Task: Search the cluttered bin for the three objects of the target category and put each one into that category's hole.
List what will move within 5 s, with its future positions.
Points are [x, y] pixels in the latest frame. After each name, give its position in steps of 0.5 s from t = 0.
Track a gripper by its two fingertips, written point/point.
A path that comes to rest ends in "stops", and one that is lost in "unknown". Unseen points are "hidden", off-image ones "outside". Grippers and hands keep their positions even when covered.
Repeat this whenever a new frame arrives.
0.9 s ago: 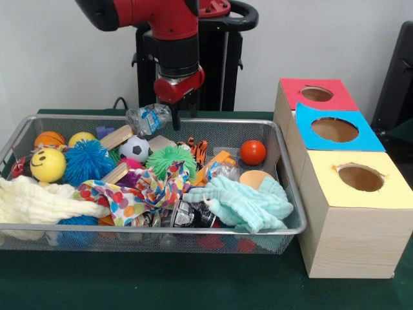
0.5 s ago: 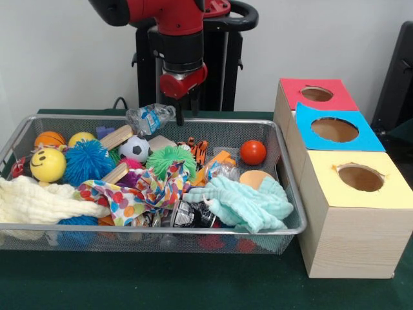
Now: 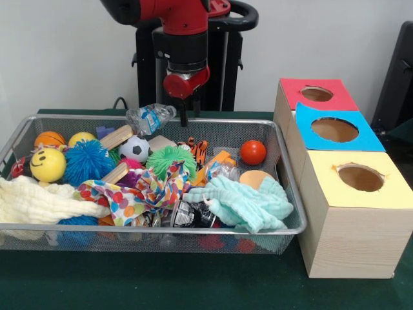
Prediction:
crushed clear plastic bottle: [149, 119] [149, 119] [144, 116] [142, 114] stops
gripper: [197, 116]/[189, 124] [196, 116]/[188, 124] [189, 110]/[177, 118] [186, 105]/[174, 112] [203, 105]/[193, 112] [213, 106]/[205, 115] [214, 106]/[205, 115] [213, 106]/[204, 115] [208, 105]/[197, 113] stops

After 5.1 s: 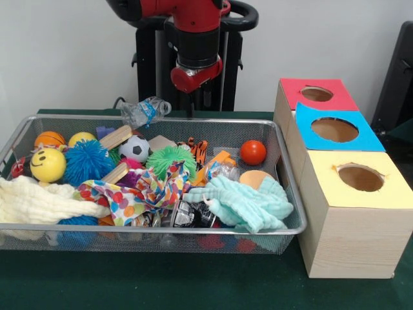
gripper: [206, 106]/[194, 114] [205, 103]/[193, 112] [203, 103]/[190, 112] [196, 102]/[182, 110] [185, 102]/[173, 110] [196, 96]/[187, 104] [193, 94]/[186, 102] [190, 88]/[183, 96] [181, 70]/[171, 76] [183, 56]/[171, 62] [187, 50]/[177, 57]

